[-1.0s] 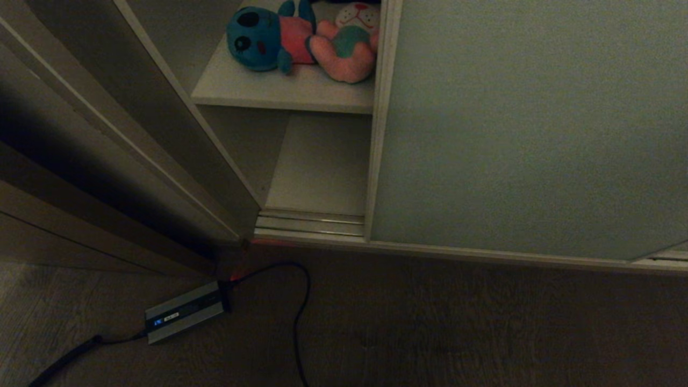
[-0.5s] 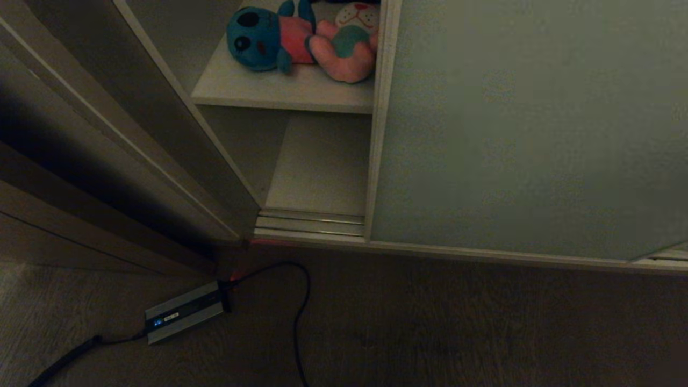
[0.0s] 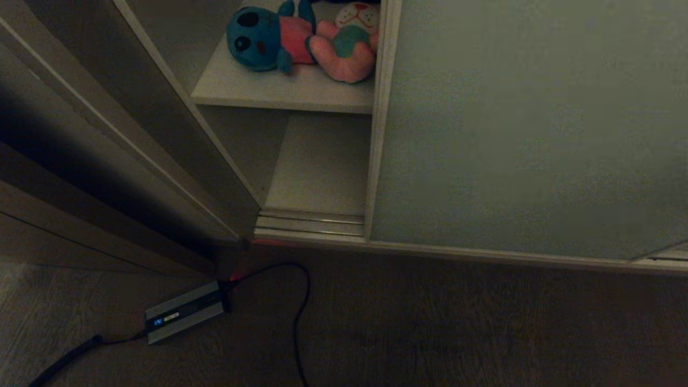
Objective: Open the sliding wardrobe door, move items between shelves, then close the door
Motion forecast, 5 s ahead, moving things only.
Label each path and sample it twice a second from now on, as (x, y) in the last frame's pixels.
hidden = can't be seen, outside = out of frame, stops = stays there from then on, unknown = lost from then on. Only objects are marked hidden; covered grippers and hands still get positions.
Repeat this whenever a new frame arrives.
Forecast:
frosted glass sliding wardrobe door: (530, 126) (530, 126) (530, 126) (525, 125) (513, 124) (485, 119) (453, 114) (428, 109) (408, 106) stops

